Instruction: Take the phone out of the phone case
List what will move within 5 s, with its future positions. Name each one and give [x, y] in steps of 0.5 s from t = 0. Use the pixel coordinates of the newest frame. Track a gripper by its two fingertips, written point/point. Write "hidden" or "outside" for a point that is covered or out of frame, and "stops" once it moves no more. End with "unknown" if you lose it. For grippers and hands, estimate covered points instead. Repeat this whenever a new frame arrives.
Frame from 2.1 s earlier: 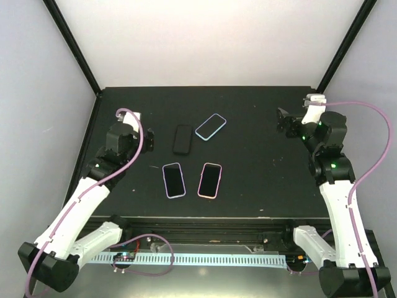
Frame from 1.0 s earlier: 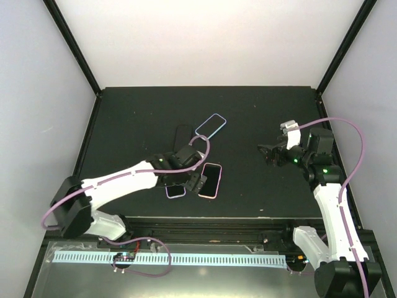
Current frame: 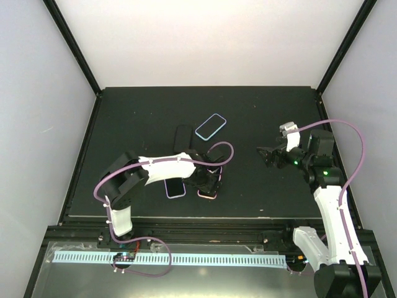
pink phone case: [210, 181] [213, 180] [214, 179] [213, 178] [212, 176] [213, 170] [207, 149] [202, 140] [206, 141] [211, 154] [208, 171]
dark blue phone: [210, 181] [213, 180] [214, 179] [213, 178] [212, 176] [213, 170] [207, 149] [202, 140] [206, 141] [210, 154] [208, 171]
robot's left gripper: [195, 184]/[215, 194] [203, 181]/[223, 190] [204, 173]/[225, 178] [201, 171]/[222, 176] [205, 173]/[224, 178] [207, 162]/[225, 167] [198, 141]/[216, 140] [193, 136]/[210, 132] [192, 134]/[211, 129] [185, 142]/[202, 153] [200, 158]/[206, 174]
robot's right gripper: [258, 149]/[277, 139] [258, 150]/[277, 140] [258, 150]/[276, 140] [258, 150]/[276, 141] [257, 150]/[276, 141] [257, 151]/[276, 141] [233, 155]/[243, 141] [214, 158]/[222, 147] [215, 153]/[216, 152] [227, 162]/[228, 161] [226, 185]/[226, 184]

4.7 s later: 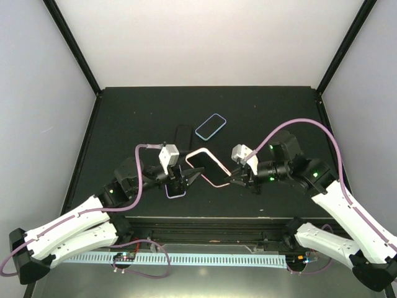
pink phone case: [209, 168] [207, 174] [205, 174] [206, 177] [204, 171] [205, 175] [206, 178] [207, 180] [209, 181] [209, 180] [209, 177]
dark blue phone: [209, 168] [207, 174] [205, 174] [206, 177] [204, 171] [205, 175] [206, 178] [207, 180] [209, 182] [209, 181] [209, 177]
robot's left gripper: [195, 153]/[204, 169] [204, 165]/[206, 178] [206, 169]/[206, 176] [207, 171]/[207, 174] [205, 168]/[205, 170] [208, 174]/[208, 175] [207, 174]/[207, 176] [207, 175]/[207, 177] [211, 178]/[211, 179] [212, 178]/[212, 179] [211, 172]/[211, 173]
robot's right gripper: [226, 179]/[227, 177] [225, 187]/[225, 185] [223, 185]/[223, 183] [223, 184]/[223, 182] [228, 197]/[225, 178] [228, 196]/[225, 182] [225, 198]/[222, 189] [224, 198]/[223, 194] [226, 200]/[225, 197] [226, 198]/[226, 195] [222, 187]/[223, 183]

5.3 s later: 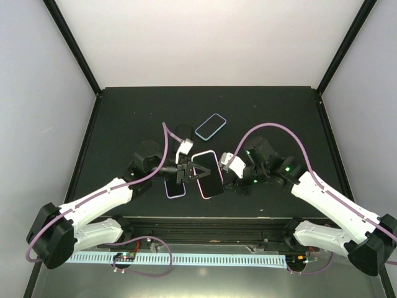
pink phone case: [208, 174] [209, 178] [211, 176] [216, 170] [222, 154] [227, 138] [240, 132] [252, 157] [247, 159] stops
dark blue phone: [208, 175] [209, 178] [211, 177] [216, 170] [222, 155] [226, 139] [239, 132] [251, 156] [247, 159] stops
robot's left gripper: [210, 172]/[210, 173] [212, 176]/[212, 177] [215, 173]/[214, 174] [220, 163]/[220, 167] [193, 137]/[205, 143] [188, 145]/[201, 148] [189, 150]/[202, 156] [213, 174]/[224, 186] [229, 167]/[239, 178] [229, 163]/[239, 175] [238, 165]/[246, 176]
robot's right gripper: [221, 187]/[225, 176] [220, 194]/[221, 187] [219, 192]/[220, 188] [222, 184]/[222, 184] [225, 174]/[225, 174] [229, 148]/[230, 147] [247, 147]/[248, 147] [253, 167]/[254, 167] [246, 172]/[246, 172] stops

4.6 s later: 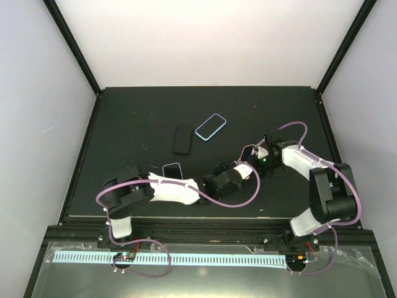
pink phone case: [247, 161] [246, 161] [246, 161] [246, 158] [244, 155] [250, 150] [265, 138] [270, 136] [271, 139] stops
dark blue phone: [246, 161] [245, 161] [245, 161] [245, 158] [243, 155] [225, 149] [207, 147] [207, 150] [212, 152] [223, 148] [232, 143]
robot's left gripper: [232, 163]/[242, 175] [238, 165]/[246, 176] [237, 166]/[244, 176] [234, 162]/[240, 171] [236, 164]/[236, 165] [213, 156]/[214, 156] [195, 162]/[196, 162] [193, 166]/[194, 166] [196, 168]/[197, 169] [215, 160]/[215, 161] [233, 147]/[233, 148]
robot's right gripper: [245, 174]/[246, 174] [245, 174]/[246, 174] [245, 174]/[246, 174] [243, 170]/[244, 170] [241, 166]/[242, 166] [253, 167]/[254, 167] [270, 145]/[271, 145] [280, 148]/[281, 148] [283, 142]/[292, 142] [277, 143]/[291, 139] [278, 140]/[295, 137]

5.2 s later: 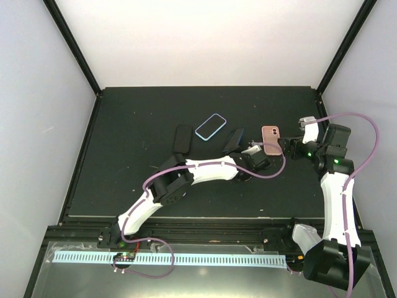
phone in light blue case: [211, 127] [211, 127] [211, 127] [211, 127] [211, 127] [211, 127] [209, 132] [201, 168] [200, 177] [202, 177] [203, 175]
robot's left gripper: [233, 149]/[233, 150] [237, 152]/[238, 153] [231, 151]/[243, 163] [204, 124]/[222, 133] [197, 127]/[214, 133] [200, 129]/[217, 136] [199, 131]/[212, 137] [189, 170]/[203, 177] [190, 173]/[208, 185] [197, 170]/[212, 181] [196, 172]/[209, 182]
robot's right gripper: [279, 140]/[295, 137] [279, 140]/[295, 137] [278, 140]/[295, 137] [270, 150]/[285, 145] stops

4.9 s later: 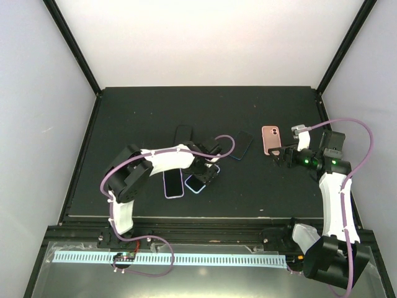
phone in light blue case: [202, 178] [211, 156] [221, 153] [218, 148] [217, 149] [221, 149] [218, 163] [215, 165] [215, 166] [215, 164] [215, 148]
robot's left gripper: [197, 171]/[210, 181] [205, 153]/[221, 158] [213, 148]/[230, 152] [211, 145]/[229, 147] [210, 146]/[227, 148] [200, 135]/[220, 138] [201, 157]/[208, 169] [211, 164]/[211, 171] [214, 164]/[214, 168] [215, 163]/[215, 165] [216, 145]/[216, 147]
robot's right gripper: [269, 151]/[284, 147] [263, 152]/[274, 146] [233, 164]/[241, 153] [227, 162]/[230, 158] [226, 161]/[227, 160] [231, 161]/[232, 160] [231, 174]/[232, 172] [229, 175]/[229, 174] [228, 176]/[229, 175] [228, 175]/[228, 174] [230, 180]/[231, 166]

